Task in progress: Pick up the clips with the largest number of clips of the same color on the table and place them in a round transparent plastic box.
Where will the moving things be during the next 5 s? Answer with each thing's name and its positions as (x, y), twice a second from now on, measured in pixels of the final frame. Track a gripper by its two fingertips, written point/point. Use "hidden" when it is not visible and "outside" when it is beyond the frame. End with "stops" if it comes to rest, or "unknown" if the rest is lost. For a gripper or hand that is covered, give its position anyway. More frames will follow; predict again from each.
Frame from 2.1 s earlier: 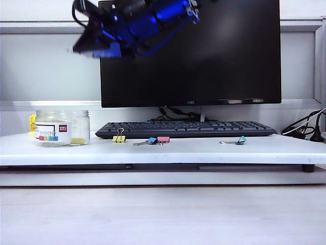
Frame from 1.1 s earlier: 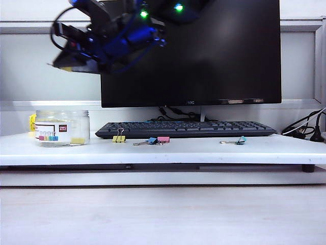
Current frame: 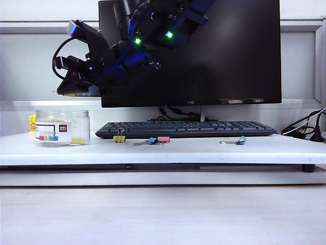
yellow binder clip: (69, 93) (65, 112) (58, 143) stops
robot's left gripper: outside outside outside outside outside outside/(0, 6) outside/(2, 5) stops
robot's right gripper: (61, 94)/(70, 96) (59, 96)/(72, 99) (60, 103)/(73, 105) (68, 92)/(81, 95) (107, 96)/(118, 99) (110, 105)/(122, 107) (114, 126)/(125, 127) (117, 122)/(128, 122) (117, 129)/(130, 129) (117, 131)/(126, 131) (117, 132)/(125, 132)

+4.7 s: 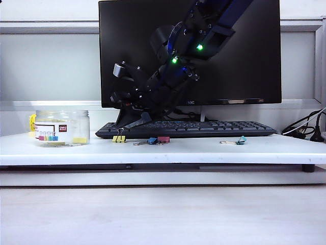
yellow binder clip: (119, 138) (119, 138) (119, 138) (120, 138) (120, 138) (120, 138) (119, 139) (118, 139) (119, 138) (118, 112) (105, 91)
robot's right gripper: (117, 129)/(125, 129) (117, 133)/(125, 133) (118, 132)/(120, 132) (119, 132)/(119, 132) (117, 132)/(117, 132) (111, 131)/(122, 132) (110, 136)/(121, 137) (111, 137)/(117, 138) (111, 137)/(118, 137) (111, 112)/(117, 112) (99, 85)/(105, 87)

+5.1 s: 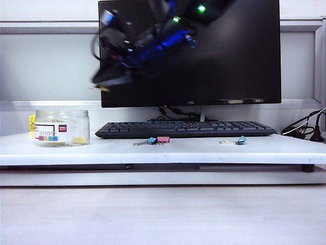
yellow binder clip: (102, 87) (79, 75) (72, 82) (67, 85) (67, 96) (71, 103) (66, 126) (63, 140) stops
robot's right gripper: (93, 84)/(99, 86) (72, 70)/(79, 73) (66, 78)/(73, 81) (61, 82)/(68, 84) (61, 92)/(68, 93) (68, 94)/(74, 95) (68, 94)/(76, 96) (67, 94)/(77, 96) (85, 61)/(94, 64) (153, 26)/(161, 28) outside

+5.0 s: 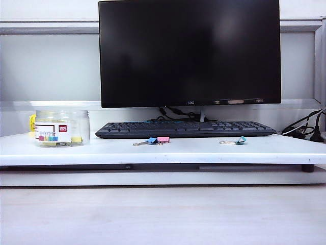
robot's left gripper: outside outside/(6, 3) outside outside outside outside outside outside outside outside outside

